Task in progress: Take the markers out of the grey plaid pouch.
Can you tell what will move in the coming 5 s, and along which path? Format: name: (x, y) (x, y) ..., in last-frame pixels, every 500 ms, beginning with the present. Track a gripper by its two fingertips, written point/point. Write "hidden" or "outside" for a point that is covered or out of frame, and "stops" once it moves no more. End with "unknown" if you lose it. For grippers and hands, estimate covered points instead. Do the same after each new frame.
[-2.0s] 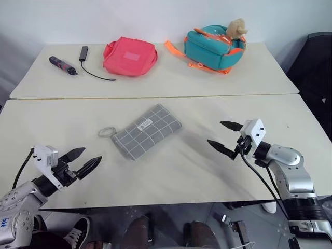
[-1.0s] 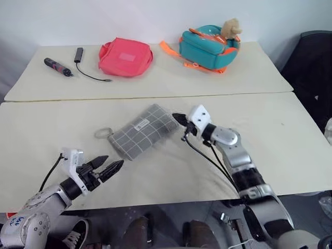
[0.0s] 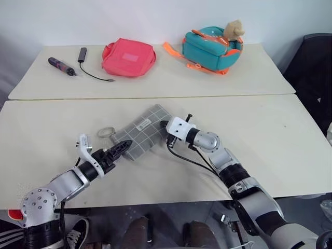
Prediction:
grey plaid pouch: (145, 131) (146, 131) (145, 127) (143, 111) (145, 109) (149, 130) (151, 128) stops
left gripper: (129, 144)/(133, 141) (131, 145)/(134, 143) (131, 140)/(132, 139) (119, 117)/(122, 118) (120, 111)/(122, 113) (135, 143)/(137, 145) (139, 140)/(140, 141) (138, 137)/(140, 139) (138, 137)/(139, 138) stops
right gripper: (160, 122)/(163, 127) (160, 124)/(162, 127) (162, 122)/(162, 126) (174, 109)/(165, 123) (185, 104)/(173, 124) (191, 119)/(182, 139) (157, 131)/(150, 146) (148, 131)/(142, 145) (145, 135)/(141, 141) (144, 134)/(143, 138) (149, 132)/(144, 139)

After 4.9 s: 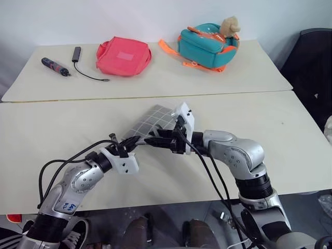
left gripper: (140, 135)/(141, 137) (139, 135)/(140, 136) (139, 134)/(140, 136) (138, 134)/(139, 136) (135, 140)/(137, 143) (133, 137)/(135, 139) (131, 136)/(133, 139) (128, 137)/(131, 140) (127, 138)/(130, 141) (130, 138)/(132, 141) (134, 142)/(135, 144)
right gripper: (148, 133)/(144, 140) (149, 130)/(146, 136) (151, 128)/(149, 132) (153, 123)/(152, 125) (161, 115)/(159, 117) (168, 122)/(168, 124) (176, 123)/(176, 125) (185, 122)/(184, 123) (189, 119)/(187, 122) (181, 120)/(175, 129) (175, 130)/(170, 140)

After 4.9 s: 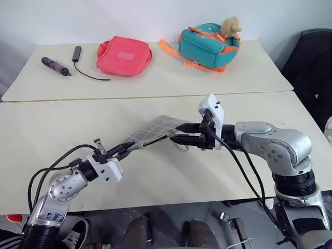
grey plaid pouch: (157, 131) (157, 130) (157, 130) (159, 133) (161, 134) (160, 137) (160, 138) (159, 133) (165, 132) (169, 134) (172, 134)
left gripper: (134, 142)/(135, 144) (134, 141)/(135, 143) (135, 142)/(136, 144) (136, 143)/(137, 145) (140, 145)/(140, 147) (137, 150)/(138, 152) (135, 151)/(136, 153) (133, 147)/(136, 149) (138, 143)/(141, 145) (143, 143)/(146, 146) (147, 143)/(150, 146)
right gripper: (175, 128)/(169, 138) (178, 139)/(172, 149) (174, 140)/(173, 142) (169, 147)/(167, 149) (162, 150)/(161, 153) (188, 134)/(187, 136) (203, 126)/(201, 128) (209, 110)/(206, 116) (198, 103)/(196, 108) (183, 119)/(182, 123) (169, 133)/(168, 135)

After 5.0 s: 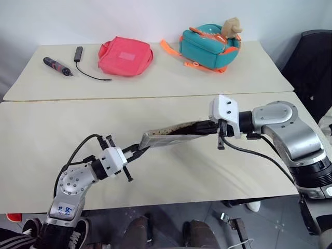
grey plaid pouch: (172, 134) (178, 138) (181, 138) (181, 137) (181, 137) (179, 136) (171, 135) (167, 134) (168, 134) (170, 134) (172, 134)
black marker with red cap: hidden (180, 144) (180, 142) (181, 141) (183, 139) (187, 133) (210, 102) (238, 110) (241, 134) stops
left gripper: (147, 143)/(150, 146) (154, 145)/(156, 148) (157, 145)/(159, 148) (157, 145)/(159, 148) (157, 145)/(160, 148) (156, 145)/(159, 147) (147, 144)/(150, 147) (142, 143)/(145, 145) (143, 143)/(146, 146) (144, 143)/(148, 146) (147, 143)/(150, 146)
right gripper: (169, 133)/(168, 135) (172, 135)/(173, 145) (174, 136)/(175, 147) (174, 137)/(175, 144) (175, 135)/(175, 140) (178, 126)/(178, 132) (201, 95)/(200, 99) (228, 103)/(226, 107) (234, 118)/(227, 126) (212, 103)/(206, 114) (186, 107)/(185, 119)

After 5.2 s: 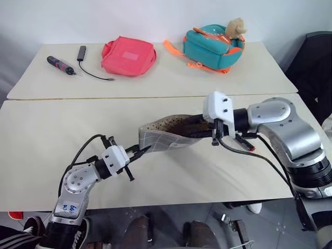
grey plaid pouch: (173, 134) (175, 135) (175, 137) (174, 139) (176, 142) (175, 137) (173, 137) (172, 139) (171, 140) stops
left gripper: (148, 144)/(151, 146) (150, 146)/(154, 148) (151, 148)/(155, 150) (152, 149)/(155, 151) (153, 150)/(155, 153) (152, 148)/(154, 150) (153, 150)/(155, 152) (152, 153)/(154, 154) stops
right gripper: (183, 121)/(182, 135) (172, 132)/(173, 140) (167, 136)/(169, 144) (165, 136)/(169, 146) (166, 140)/(171, 151) (168, 135)/(169, 144) (165, 137)/(168, 145) (164, 140)/(168, 147) stops

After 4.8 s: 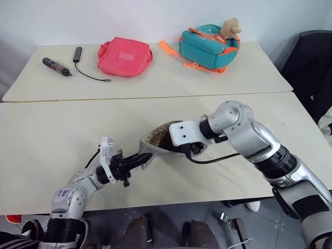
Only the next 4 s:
grey plaid pouch: (171, 142) (170, 141) (170, 139) (169, 139) (162, 135) (142, 123) (129, 121) (89, 118) (80, 119)
green highlighter: hidden hidden hidden (176, 141) (180, 98) (213, 130) (218, 142) (221, 143) (222, 144)
left gripper: (151, 153)/(153, 154) (151, 153)/(153, 154) (150, 153)/(152, 154) (149, 153)/(151, 154) (141, 147)/(143, 147) (125, 138)/(127, 138) (115, 137)/(116, 137) (84, 130)/(85, 128) (88, 147)/(103, 152)
right gripper: (163, 142)/(165, 149) (165, 141)/(166, 148) (167, 139)/(167, 146) (171, 136)/(170, 145) (176, 86)/(172, 99) (206, 121)/(203, 131) (209, 132)/(204, 147) (195, 117)/(186, 135) (203, 112)/(192, 130)

